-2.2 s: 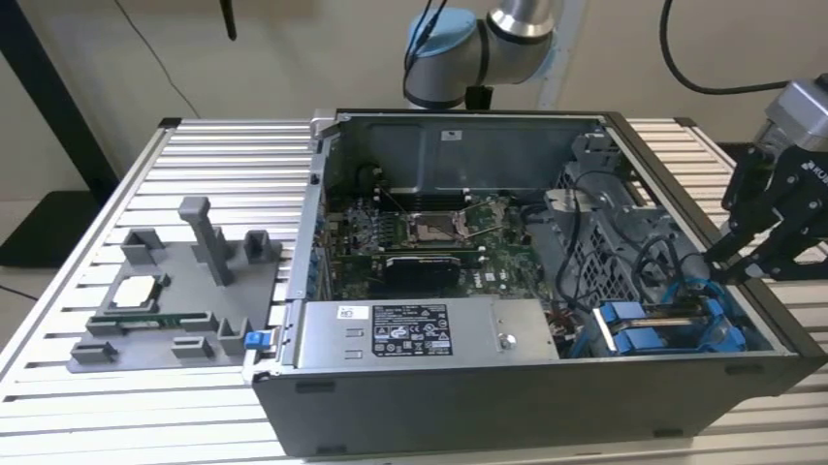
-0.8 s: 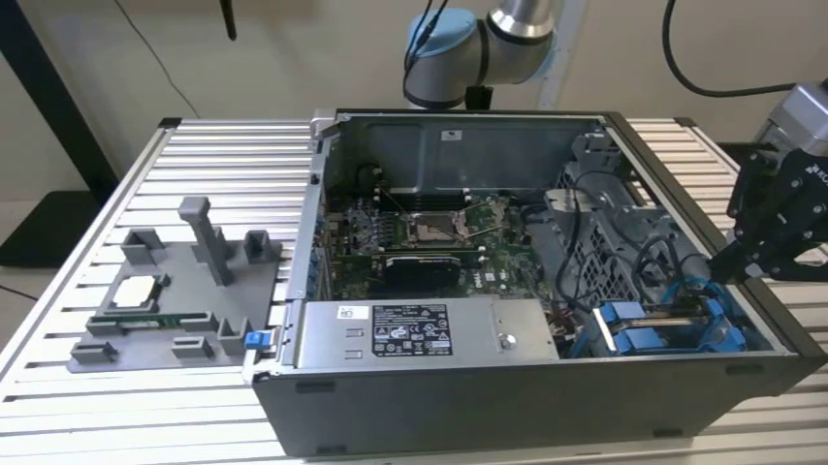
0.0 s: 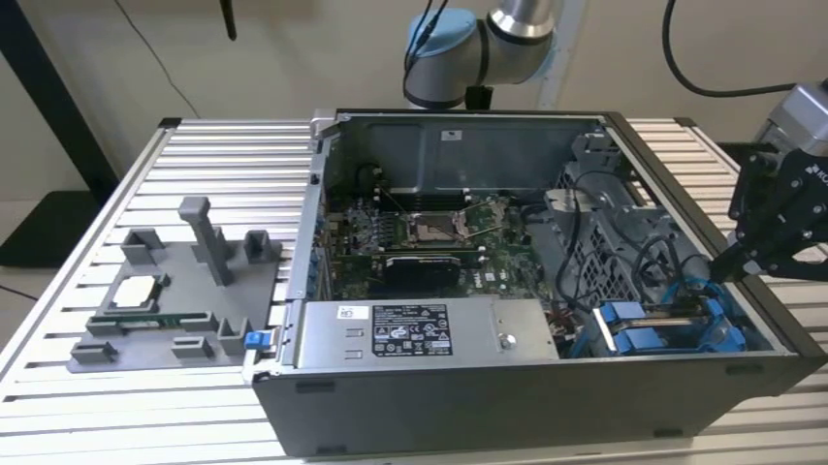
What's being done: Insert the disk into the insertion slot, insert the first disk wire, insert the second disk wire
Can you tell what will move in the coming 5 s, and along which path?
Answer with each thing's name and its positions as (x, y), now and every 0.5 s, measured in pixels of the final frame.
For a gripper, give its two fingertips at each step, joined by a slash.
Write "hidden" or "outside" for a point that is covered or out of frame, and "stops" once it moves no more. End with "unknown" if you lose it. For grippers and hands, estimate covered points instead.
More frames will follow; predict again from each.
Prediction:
gripper: (723, 271)/(723, 271) (723, 272)/(723, 272) (723, 271)/(723, 271) (718, 269)/(718, 269) (717, 264)/(717, 264) (713, 260)/(713, 260) (706, 256)/(706, 256) (699, 252)/(699, 252) (691, 248)/(691, 248) (682, 247)/(682, 247) (672, 248)/(672, 248)

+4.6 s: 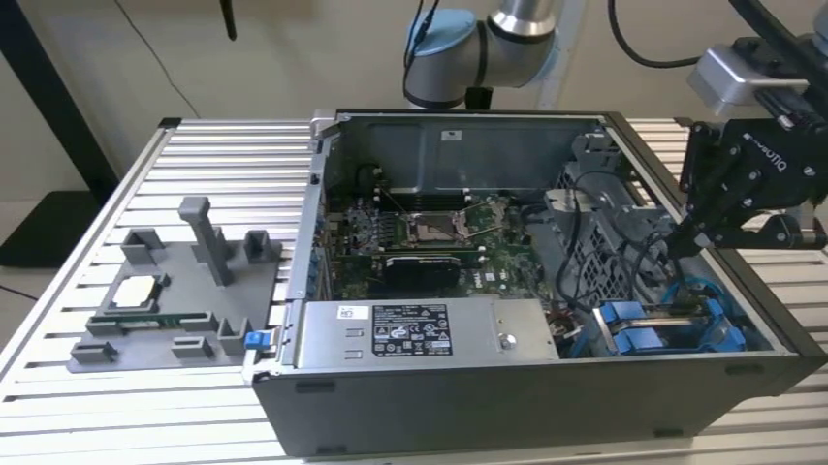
gripper: (680, 247)/(680, 247) (671, 248)/(671, 248) (669, 255)/(669, 255) (668, 262)/(668, 262) (662, 268)/(662, 268) (660, 277)/(660, 277) (661, 281)/(661, 281) stops

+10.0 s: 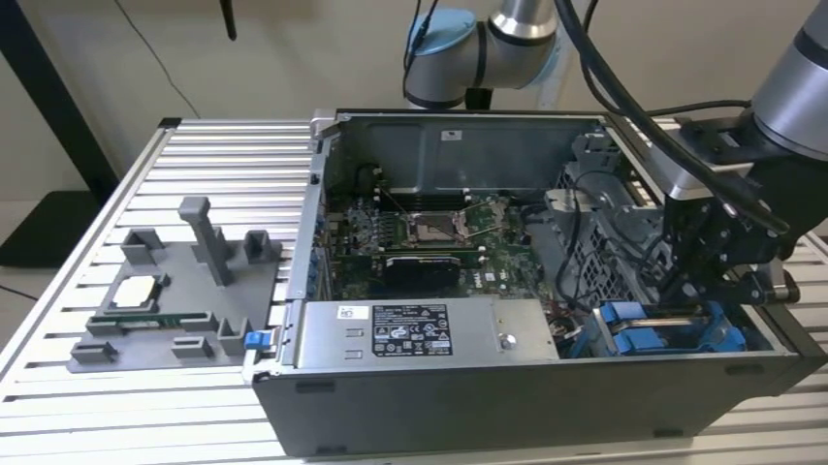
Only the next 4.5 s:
gripper: (672, 293)/(672, 293) (672, 295)/(672, 295) (671, 297)/(671, 297) (669, 299)/(669, 299) (652, 256)/(700, 334) (656, 250)/(706, 329) (666, 235)/(719, 314) (673, 224)/(729, 303) (675, 222)/(734, 301) (679, 218)/(741, 298)

